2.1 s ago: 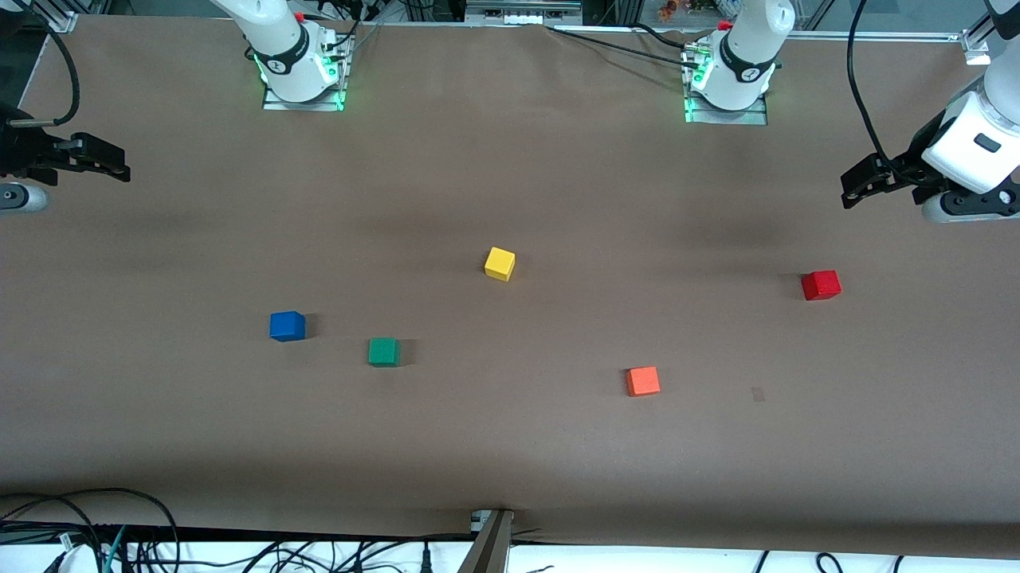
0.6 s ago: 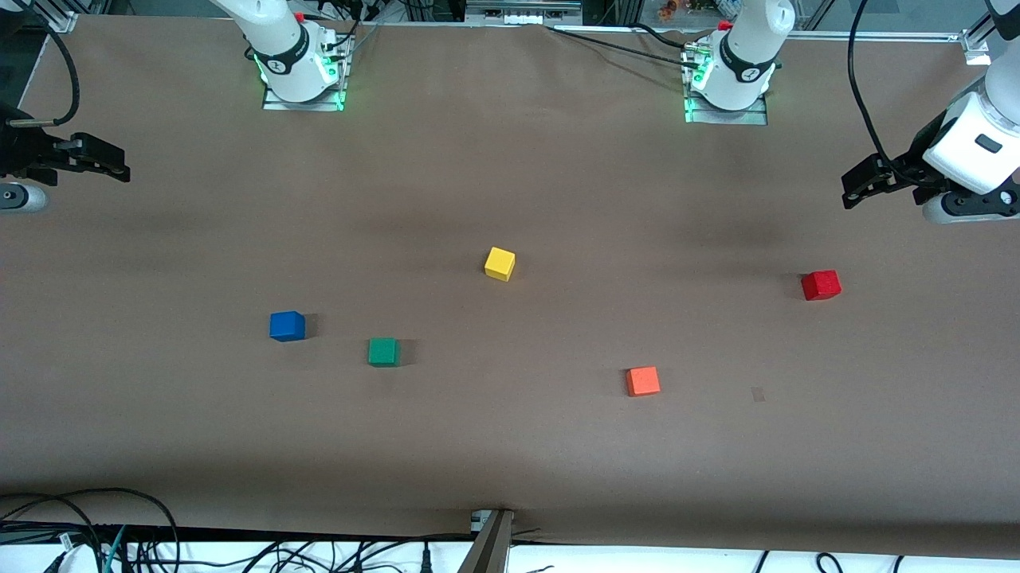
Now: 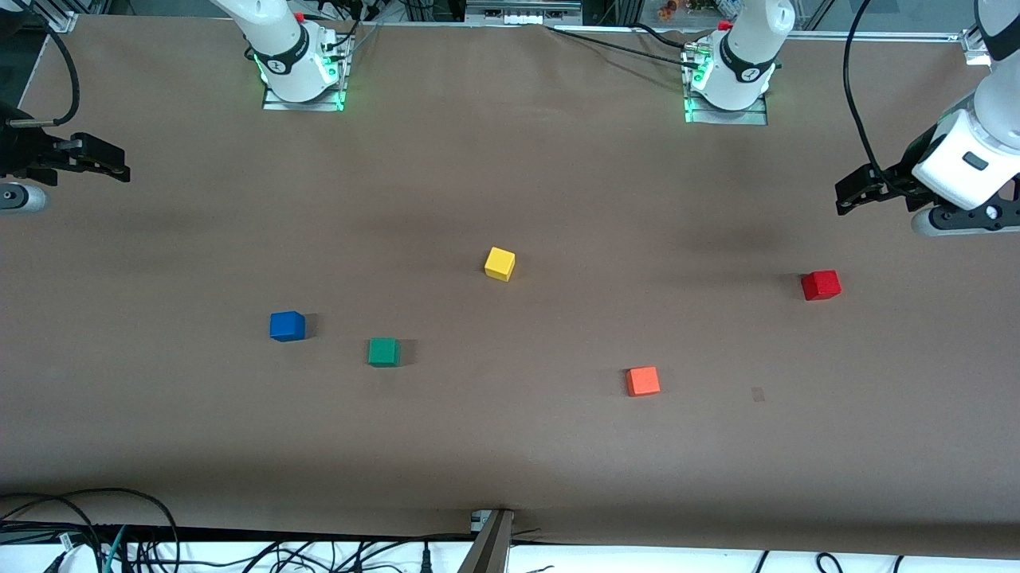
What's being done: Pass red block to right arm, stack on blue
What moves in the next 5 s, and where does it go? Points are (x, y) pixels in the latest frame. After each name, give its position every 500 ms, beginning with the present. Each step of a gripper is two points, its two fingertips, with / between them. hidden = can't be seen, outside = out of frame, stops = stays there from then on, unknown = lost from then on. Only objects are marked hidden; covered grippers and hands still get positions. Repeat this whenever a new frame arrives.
red block: (821, 285) (821, 285) (821, 285) (821, 285) (821, 285) (822, 288) (824, 298) (801, 302) (727, 288) (645, 265) (557, 261)
robot's left gripper: (840, 208)/(904, 205) (837, 218)/(896, 213) (805, 276)/(854, 273) (806, 285)/(849, 286) (803, 282)/(845, 283) (805, 284)/(830, 284) (819, 298)/(844, 303) (793, 285)/(812, 301) (706, 274)/(715, 298) (627, 245)/(627, 278) (558, 247)/(558, 282)
robot's right gripper: (60, 179)/(126, 176) (60, 179)/(125, 176) (59, 180)/(125, 177) (64, 185)/(130, 182) (89, 202)/(154, 195) (110, 209)/(173, 201) (116, 214)/(179, 205) (146, 218)/(203, 207) (260, 230)/(295, 215) (354, 247)/(371, 235) (431, 258)/(444, 249)

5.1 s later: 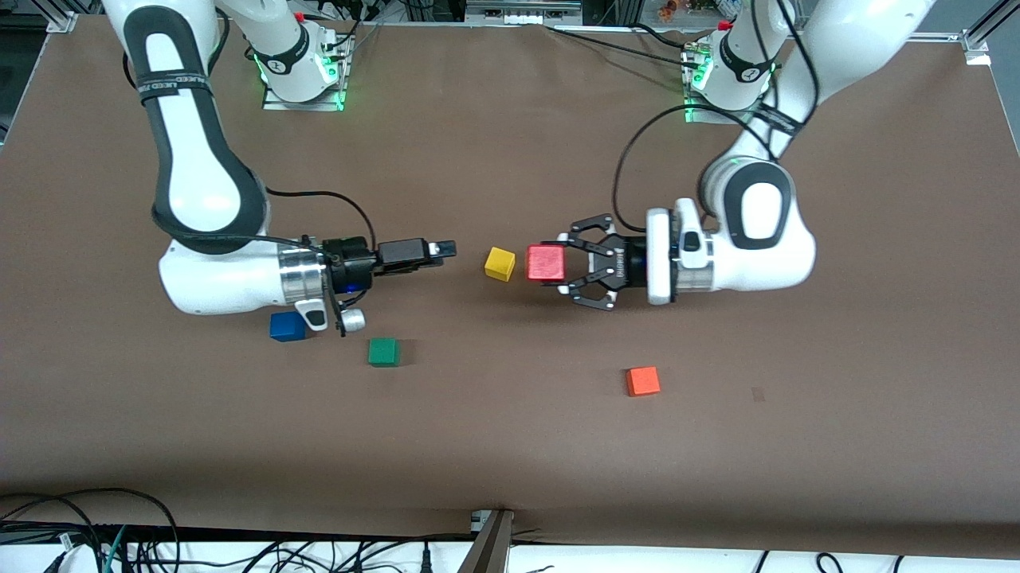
red block: (545, 263) (511, 258) (487, 255) (484, 257) (481, 261) (429, 285) (360, 305) (317, 318) (299, 318) (282, 317) (275, 317)
robot's left gripper: (545, 247)/(545, 281) (491, 241)/(495, 275) (481, 241)/(486, 275) (480, 242)/(484, 276) (484, 228)/(492, 285) (502, 236)/(510, 294) (577, 235)/(575, 294) (636, 224)/(630, 275) (709, 197)/(716, 245) (791, 203)/(822, 244) (847, 194)/(905, 227)
robot's right gripper: (440, 258)/(452, 248) (461, 257)/(473, 248) (475, 258)/(489, 249) (486, 259)/(495, 254) (482, 263)/(491, 258) (423, 288)/(438, 283) (348, 311)/(371, 304) (301, 325)/(329, 320) (287, 320)/(315, 317) (264, 315)/(292, 312) (252, 319)/(280, 317)

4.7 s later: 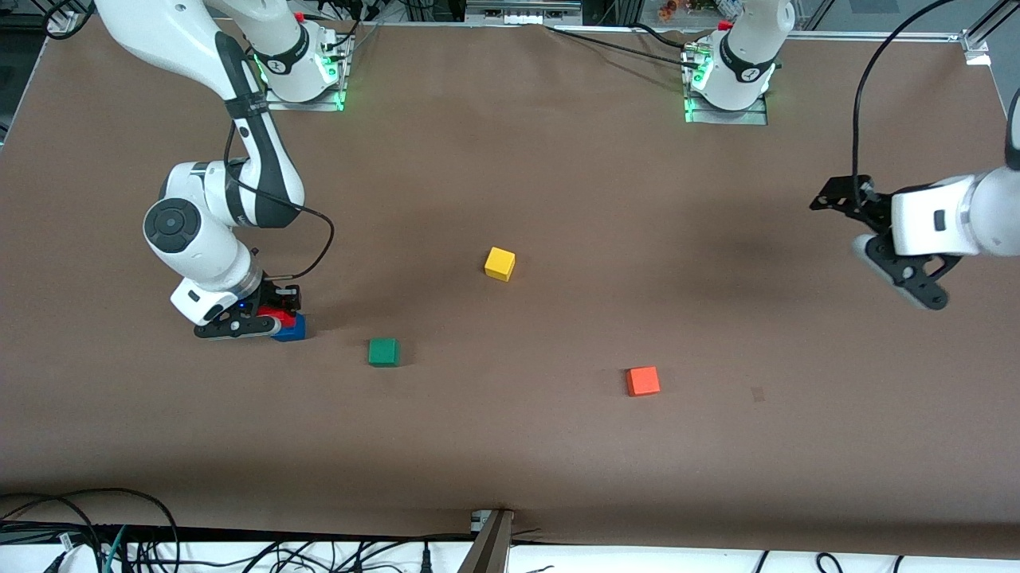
robot's left gripper: (816, 203)/(858, 240) (855, 198)/(922, 222) (866, 190)/(934, 194) (863, 191)/(929, 195) (857, 190)/(923, 194) stops
robot's right gripper: (262, 315)/(290, 313) (253, 322)/(280, 319) (257, 323)/(284, 321) (259, 323)/(287, 321) (260, 323)/(287, 321) (260, 323)/(288, 320) (263, 323)/(290, 320) (255, 324)/(290, 319) (245, 329)/(291, 323) (220, 309)/(270, 301) (168, 267)/(226, 259)

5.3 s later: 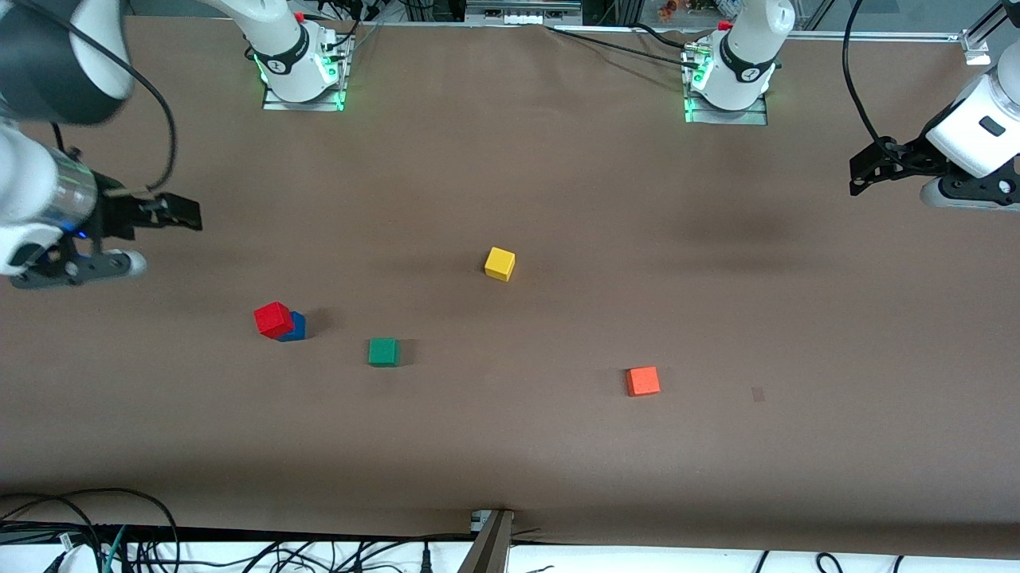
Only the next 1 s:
robot's right gripper: (137, 234)/(198, 226) (60, 170)/(125, 163) (77, 153)/(143, 145)

